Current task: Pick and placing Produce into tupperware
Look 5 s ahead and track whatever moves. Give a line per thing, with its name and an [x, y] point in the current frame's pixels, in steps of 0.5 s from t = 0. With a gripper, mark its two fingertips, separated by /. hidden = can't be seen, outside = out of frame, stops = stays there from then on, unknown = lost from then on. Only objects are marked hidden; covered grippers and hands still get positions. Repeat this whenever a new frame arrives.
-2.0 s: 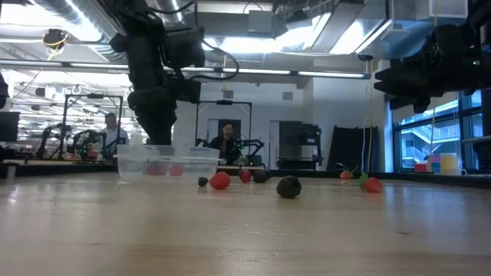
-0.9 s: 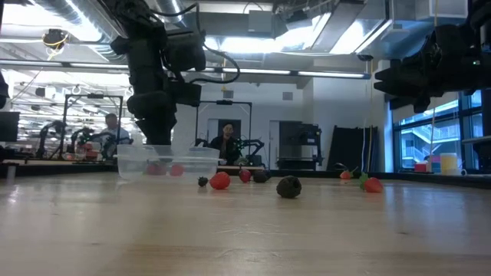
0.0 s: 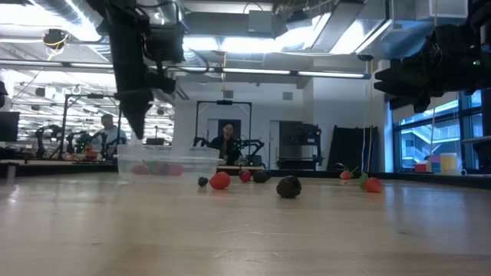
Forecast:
robot's left gripper: [138, 136]/[139, 139] [134, 137]/[134, 140] [138, 140]/[133, 142] [148, 139]/[149, 139] [128, 140]/[134, 142] [128, 139]/[137, 142] [116, 154]/[126, 158] [124, 156]/[135, 158] [124, 156]/[134, 158] [126, 159]/[136, 161] [121, 175]/[131, 178]

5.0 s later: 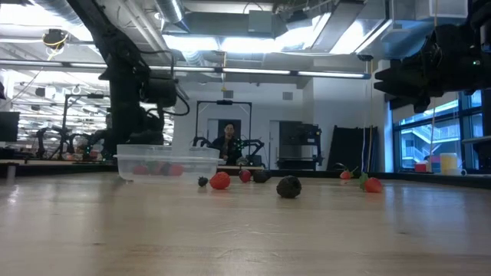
robot's left gripper: [121, 175]/[131, 178] [119, 178]/[128, 181] [122, 179]/[126, 180] [123, 180]/[125, 180] [126, 168]/[128, 169] [151, 145]/[152, 145] [181, 138]/[182, 137] [183, 160]/[184, 160] [185, 159]/[187, 160] [183, 159]/[186, 160] [166, 158]/[169, 160]

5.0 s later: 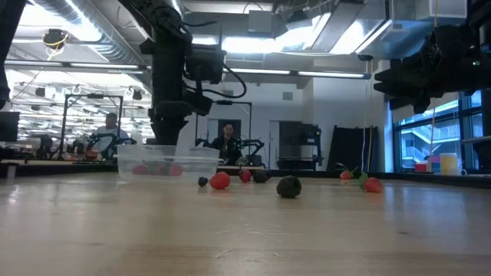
clear plastic container: [168, 163] [167, 163] [161, 163] stops
red strawberry: [141, 169] [140, 169] [134, 169] stops
robot's left gripper: [166, 158]/[169, 160] [145, 157]/[143, 159] [132, 152]/[128, 155] [157, 104]/[156, 103] [184, 62]/[182, 54] [175, 72]/[169, 65] [149, 79]/[132, 68] [121, 100]/[95, 88] [124, 106]/[101, 96] stops
robot's right gripper: [375, 79]/[373, 87] [375, 79]/[373, 87] [375, 78]/[373, 87] [376, 60]/[374, 69] [370, 46]/[367, 54] [331, 66]/[327, 73] [292, 81]/[290, 86] [274, 98]/[272, 102] [234, 126]/[234, 129] [233, 125]/[232, 132] [231, 119]/[229, 129]

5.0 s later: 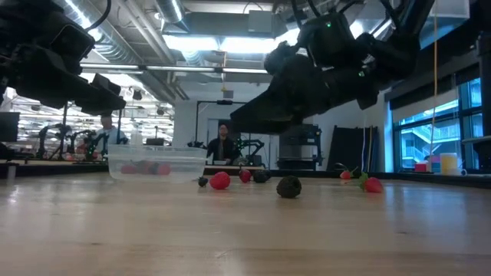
red raspberry: [219, 181] [219, 181] [219, 181] [219, 181] [219, 181] [210, 149] [189, 119] [189, 121] [189, 125] [189, 131] [189, 136]
robot's right gripper: [231, 119]/[229, 129] [220, 128]/[218, 133] [214, 167]/[212, 166] [216, 189]/[214, 186] [215, 188]/[214, 187] [203, 150]/[204, 151] [184, 122]/[186, 122] [190, 113]/[192, 114] [185, 131]/[187, 132] [184, 143]/[187, 143] [184, 143]/[187, 143]

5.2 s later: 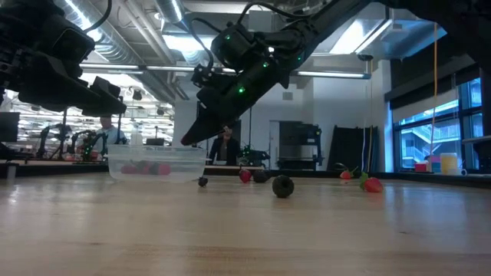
red raspberry: [189, 139] [192, 151] [195, 163] [196, 170] [196, 170] [196, 170] [196, 170] [196, 170] [188, 169] [193, 169] [193, 169]
small dark blueberry: [203, 182] [203, 182] [203, 182] [203, 182] [203, 182] [203, 182] [203, 182] [204, 160] [193, 134] [177, 122] [175, 143]
robot's right gripper: [184, 143]/[187, 143] [184, 143]/[188, 143] [210, 151]/[212, 152] [199, 162]/[200, 161] [197, 178]/[199, 176] [202, 187]/[204, 184] [203, 186]/[204, 185] [207, 166]/[208, 165] [193, 139]/[195, 139] [173, 120]/[175, 121] [172, 144]/[175, 143]

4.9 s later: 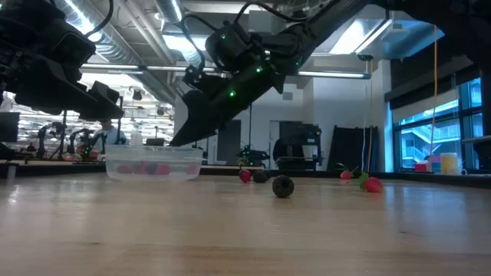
small dark blueberry: [175, 143] [174, 143] [180, 161] [183, 173] stops
large blackberry: [283, 187] [283, 187] [283, 187] [283, 187] [283, 187] [283, 187] [281, 187] [280, 186] [250, 148] [201, 84] [174, 101]
robot's right gripper: [173, 144]/[175, 144] [171, 144]/[176, 144] [171, 145]/[177, 144] [219, 127]/[219, 130] [281, 149]/[268, 151] [286, 175]/[271, 173] [285, 184]/[271, 181] [282, 200]/[272, 196] [258, 181]/[253, 179] [189, 88]/[190, 87] [169, 101]/[172, 101]

